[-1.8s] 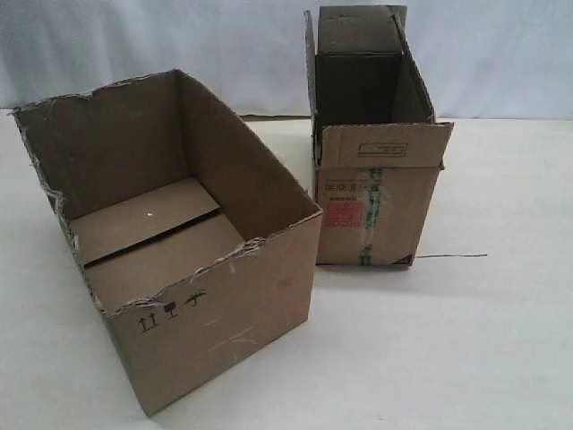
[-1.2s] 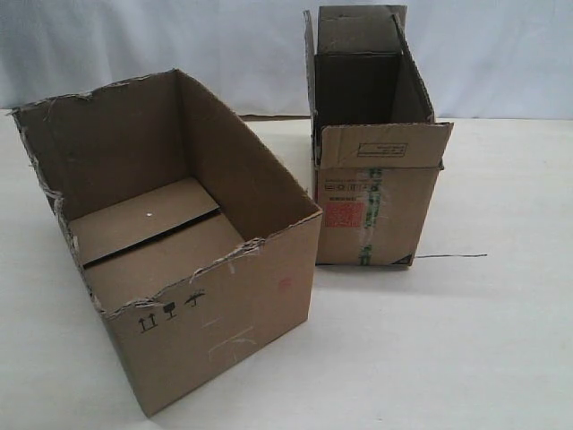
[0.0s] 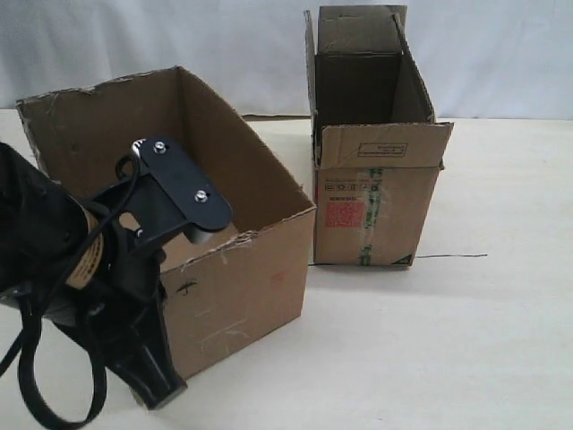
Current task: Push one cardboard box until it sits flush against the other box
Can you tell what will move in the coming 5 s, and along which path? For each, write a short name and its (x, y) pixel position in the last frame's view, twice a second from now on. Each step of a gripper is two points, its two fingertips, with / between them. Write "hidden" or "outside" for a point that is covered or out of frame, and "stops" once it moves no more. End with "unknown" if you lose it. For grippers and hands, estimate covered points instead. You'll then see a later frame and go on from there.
wide open cardboard box with torn edges: (172, 225) (159, 187) (153, 176) (153, 176) (153, 176) (156, 176) (197, 166) (208, 163) (222, 159) (226, 157) (229, 156)
robot's left gripper: (154, 315)/(154, 315) (159, 243)/(159, 243) (177, 213)/(177, 213) outside (5, 209)/(5, 209) (55, 208)/(55, 208) (111, 178)/(111, 178) (126, 155)/(126, 155) (147, 150)/(147, 150) (150, 138)/(150, 138) (158, 131)/(158, 131)

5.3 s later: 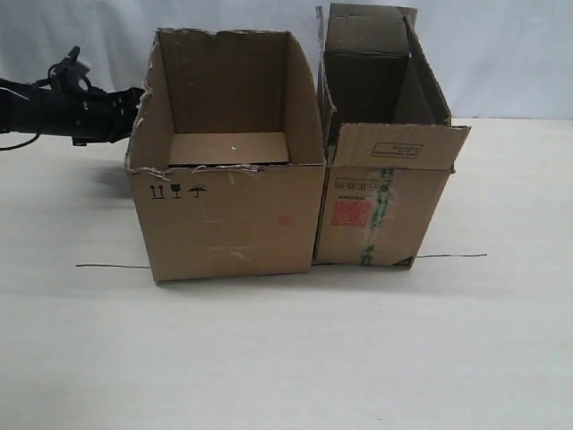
robot's left gripper: (160, 126)/(160, 126) (169, 135)/(169, 135) (142, 114)/(142, 114) (106, 25)/(106, 25) (175, 212)/(175, 212) (169, 218)/(169, 218) (171, 203)/(171, 203) (190, 196)/(190, 196) (223, 186)/(223, 186) (231, 164)/(231, 164) (94, 137)/(94, 137)

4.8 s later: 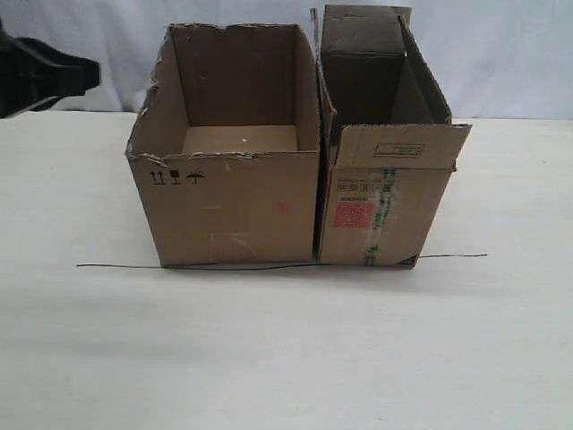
robot's left gripper: (92, 73)/(92, 73) (133, 169)/(133, 169) (141, 166)/(141, 166) (142, 165)/(142, 165) (20, 53)/(20, 53) outside outside outside outside outside outside

